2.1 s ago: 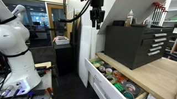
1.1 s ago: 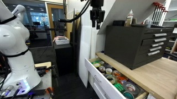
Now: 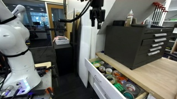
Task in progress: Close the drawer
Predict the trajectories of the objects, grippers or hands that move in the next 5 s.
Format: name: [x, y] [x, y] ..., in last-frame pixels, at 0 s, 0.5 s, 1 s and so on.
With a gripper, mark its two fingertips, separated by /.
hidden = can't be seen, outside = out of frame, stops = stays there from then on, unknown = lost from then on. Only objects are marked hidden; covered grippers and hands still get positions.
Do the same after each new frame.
gripper: [99, 29]/[94, 27] [103, 39]/[94, 36] [103, 47]/[93, 45] [103, 48]/[93, 46] [103, 51]/[93, 49] [103, 59]/[93, 57] [100, 59]/[91, 60] [98, 59]/[90, 60] [96, 61]/[89, 62] [95, 65]/[87, 66] [96, 66]/[89, 67]

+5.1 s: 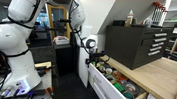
white drawer with tape rolls: [111, 80] [111, 80] [111, 80] [111, 80] [111, 80] [113, 79] [116, 78] [118, 78] stops
gripper: [96, 66]/[89, 68] [97, 68]/[90, 69] [98, 69]/[92, 70] [97, 70]/[94, 71] [96, 70]/[95, 70] [98, 69]/[97, 70] [102, 68]/[100, 69] [104, 68]/[102, 68] [105, 67]/[103, 68] [107, 65]/[103, 67] [106, 57]/[101, 59]

